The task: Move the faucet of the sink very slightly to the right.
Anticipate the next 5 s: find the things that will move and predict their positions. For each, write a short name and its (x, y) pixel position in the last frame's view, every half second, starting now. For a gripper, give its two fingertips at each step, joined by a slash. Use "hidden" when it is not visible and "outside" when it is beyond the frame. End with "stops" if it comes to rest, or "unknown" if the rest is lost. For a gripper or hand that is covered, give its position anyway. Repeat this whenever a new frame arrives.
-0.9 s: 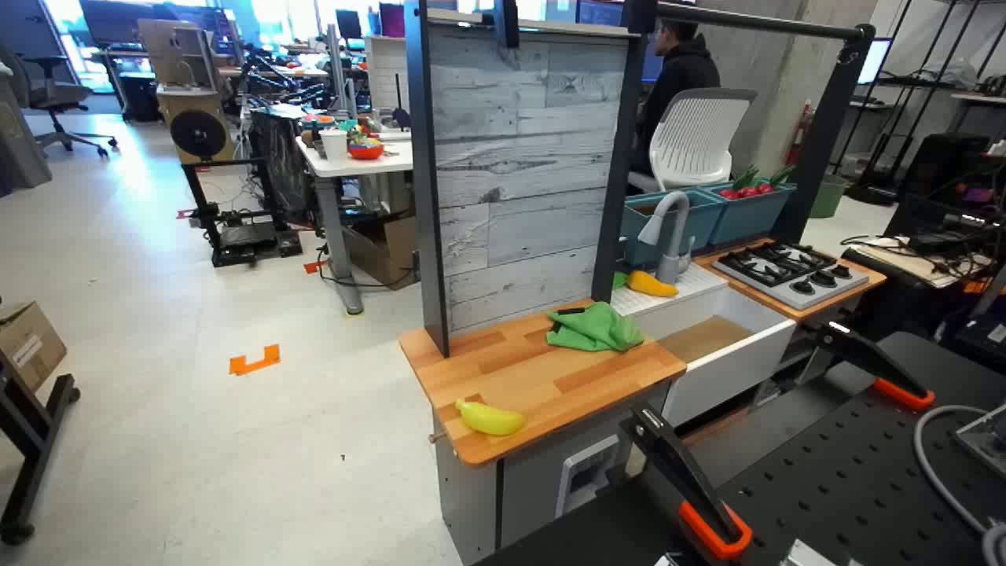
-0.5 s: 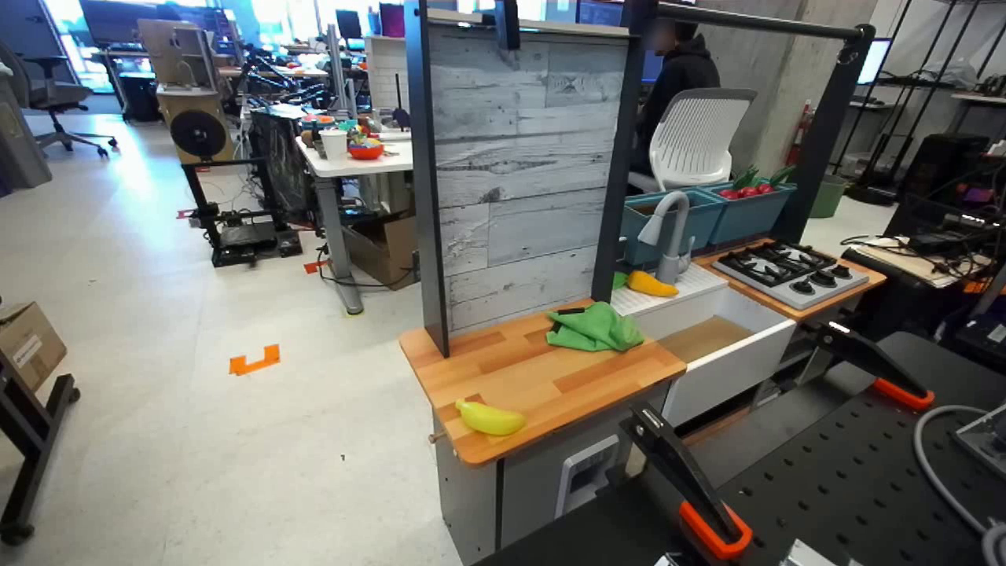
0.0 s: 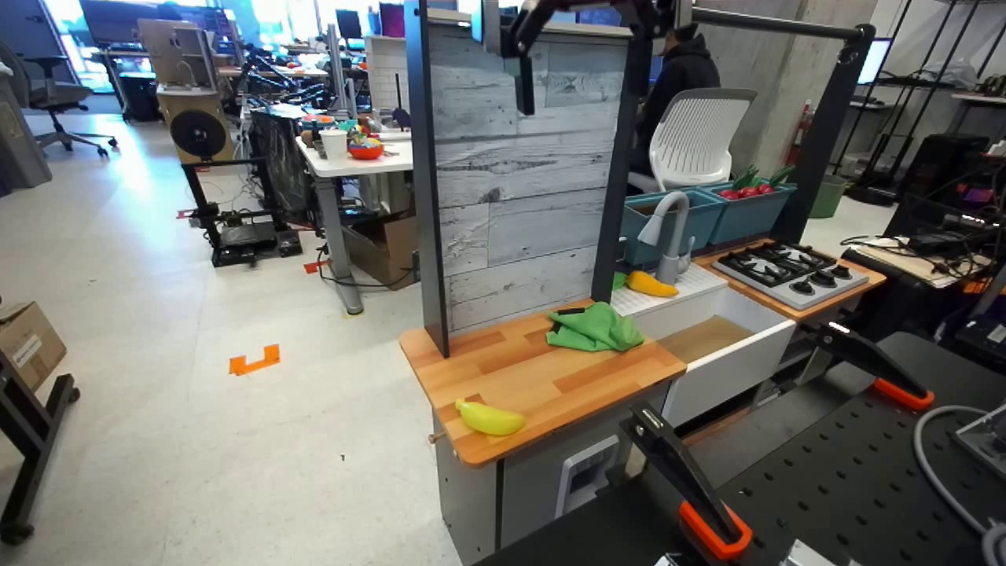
gripper: (634, 92)/(534, 110) (695, 168)/(616, 190) (712, 200)/(644, 210) (702, 220)/(642, 215) (710, 237)/(654, 226) (724, 229)/(669, 214) (720, 215)/(669, 198) (696, 214)/(650, 197) (688, 221)/(648, 204) (678, 231)/(655, 221) (671, 229)/(659, 224)

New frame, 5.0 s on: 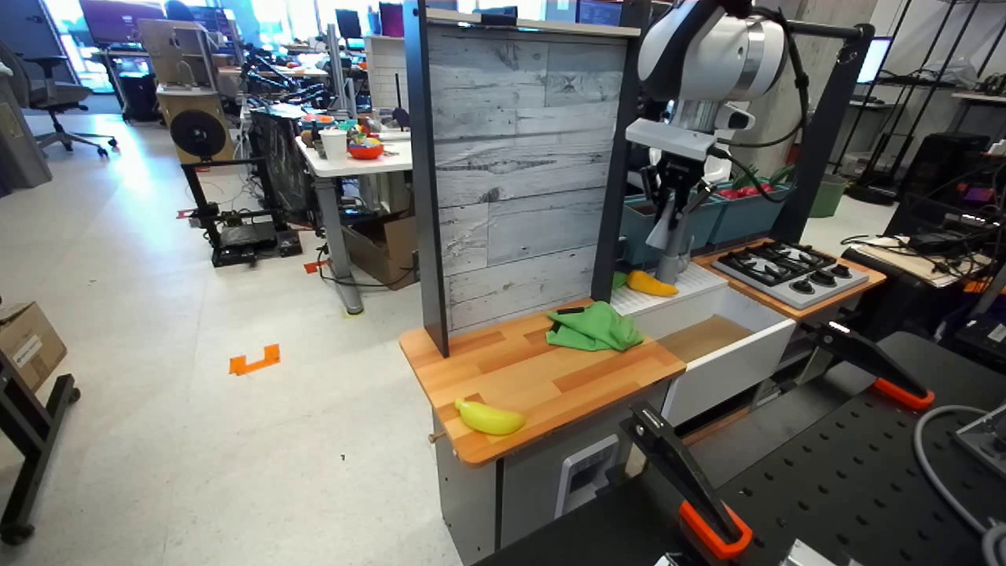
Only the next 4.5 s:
gripper: (671, 229)/(659, 224) (670, 227)/(657, 224) (668, 227)/(655, 224) (676, 237)/(662, 234) (679, 239)/(665, 236) (684, 241)/(671, 237) (684, 241)/(670, 236) (705, 248)/(667, 234) (724, 254)/(677, 238) (752, 240)/(701, 224)

